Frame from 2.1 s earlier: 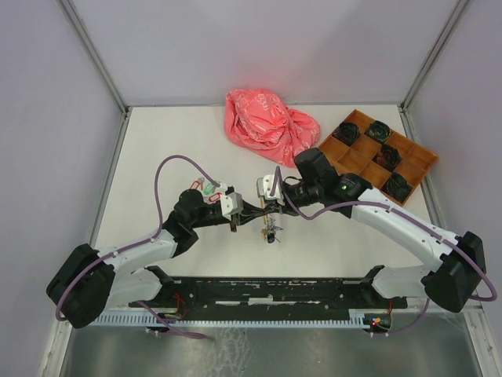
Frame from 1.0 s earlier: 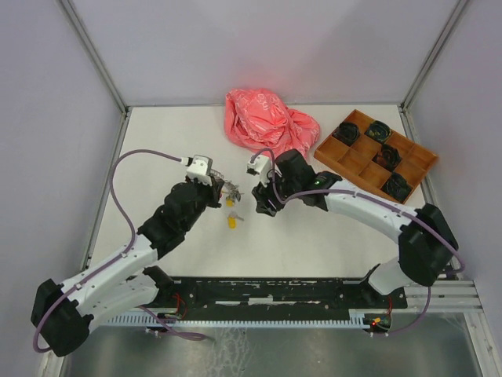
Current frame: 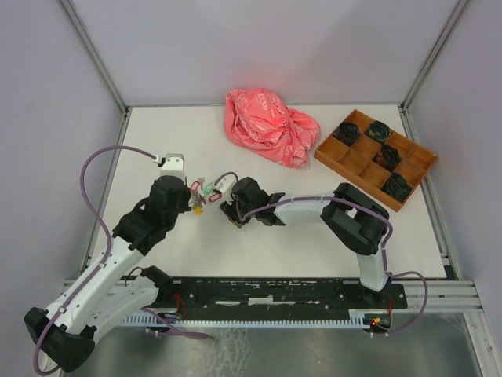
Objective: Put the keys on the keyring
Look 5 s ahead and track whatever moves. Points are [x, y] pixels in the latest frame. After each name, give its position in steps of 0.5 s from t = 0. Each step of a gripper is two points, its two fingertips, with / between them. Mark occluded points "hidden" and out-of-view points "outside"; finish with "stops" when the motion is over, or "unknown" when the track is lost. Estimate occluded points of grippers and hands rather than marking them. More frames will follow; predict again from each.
large keyring with keys: [195, 201] [213, 206] [219, 210] [223, 212] [224, 213] [225, 214] stops
yellow-tagged key: [234, 221] hidden [283, 230] stops
robot's left gripper: [182, 191]/[182, 191] [204, 194]/[204, 194] [215, 199]/[215, 199] [217, 201]/[217, 201] [218, 202]/[218, 202] stops
robot's right gripper: [232, 217]/[239, 209] [271, 227]/[275, 223] [276, 226]/[285, 219] [276, 222]/[281, 218] [276, 221]/[276, 221] [274, 222]/[279, 218] [274, 226]/[279, 221] [277, 222]/[277, 222] [277, 220]/[277, 220] [272, 219]/[277, 216] [278, 218]/[288, 213]

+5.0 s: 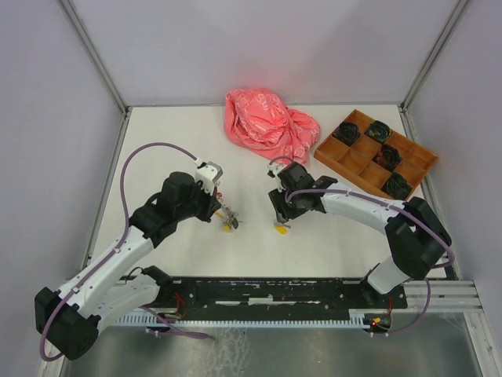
yellow-tagged key: [281, 228] [282, 229] hidden [272, 225] [272, 227] [272, 229] [273, 230] [273, 230] [272, 228] [269, 225] [267, 223]
robot's right gripper: [278, 219]/[289, 213] [275, 229]/[287, 225] [255, 231]/[265, 228] [273, 222]/[280, 216] [274, 225]/[281, 220] [273, 234]/[279, 230] [280, 231]/[284, 227] [280, 235]/[284, 230] [280, 232]/[280, 232] [275, 229]/[275, 229] [272, 230]/[276, 226]

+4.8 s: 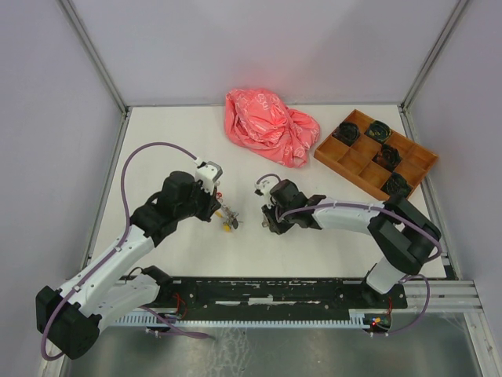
yellow-tagged key: [267, 223] [267, 223] [267, 223] [267, 223] [271, 225] [278, 231] [280, 234] [279, 233] [278, 232] [278, 231] [277, 218]
robot's right gripper: [271, 228]/[274, 226] [269, 227]/[276, 221] [268, 225]/[272, 221] [270, 227]/[273, 225] [273, 225]/[273, 225] [290, 233]/[290, 233] [284, 228]/[284, 227] [281, 227]/[285, 221] [283, 232]/[288, 227] [281, 227]/[283, 226] [280, 218]/[280, 218]

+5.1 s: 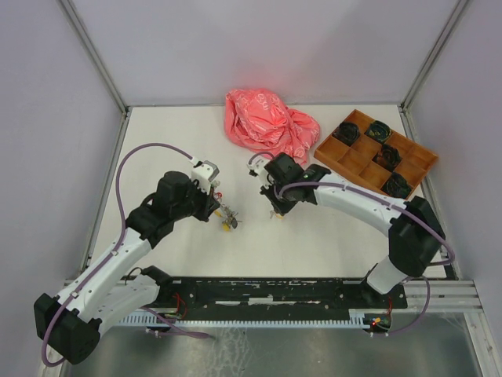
yellow-tagged key: [277, 214] [299, 234] [292, 231] [287, 229] stops
robot's right gripper: [278, 210]/[278, 210] [302, 231]/[302, 231] [284, 225]/[285, 224] [280, 220]/[284, 216] [284, 229]/[288, 225] [285, 226]/[289, 223] [283, 223]/[286, 221] stops

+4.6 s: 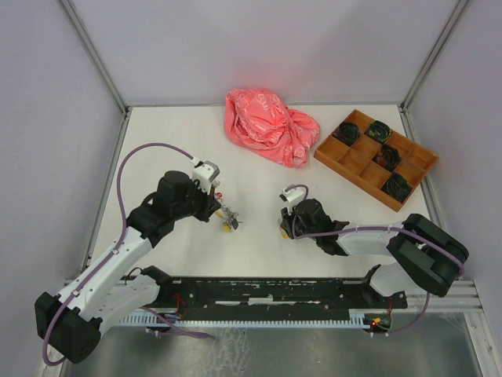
large keyring with keys: [227, 216] [227, 216] [227, 216] [227, 216] [227, 216] [234, 214] [244, 212] [254, 210] [258, 214] stops
yellow-tagged key: [284, 230] [284, 230] [284, 230] [284, 230] [285, 231] [284, 227] [282, 221] [280, 216] [271, 213] [265, 215] [264, 216]
robot's left gripper: [220, 205]/[220, 205] [220, 205]/[220, 205] [220, 205]/[220, 205] [220, 205]/[220, 205] [220, 205]/[220, 205] [223, 202]/[223, 202] [238, 204]/[238, 204] [254, 209]/[254, 209] [255, 212]/[255, 212] stops
robot's right gripper: [281, 224]/[284, 223] [280, 222]/[283, 220] [280, 222]/[281, 221] [280, 222]/[281, 221] [281, 223]/[281, 223] [275, 217]/[275, 217] [279, 207]/[279, 207] [276, 211]/[276, 211] [268, 209]/[268, 209] [263, 215]/[263, 215] [263, 214]/[263, 214]

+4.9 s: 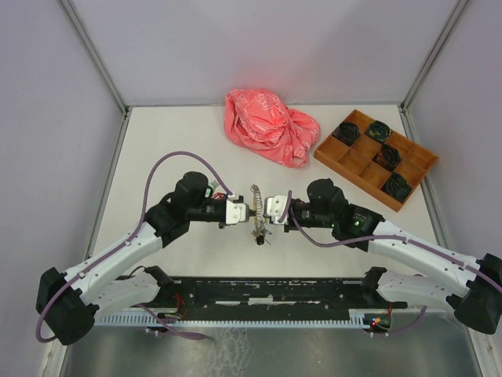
yellow-tagged key: [264, 216] [265, 216] [265, 216] [264, 216] [264, 216] [264, 217] [263, 218] hidden [258, 228] [261, 227] [266, 225]

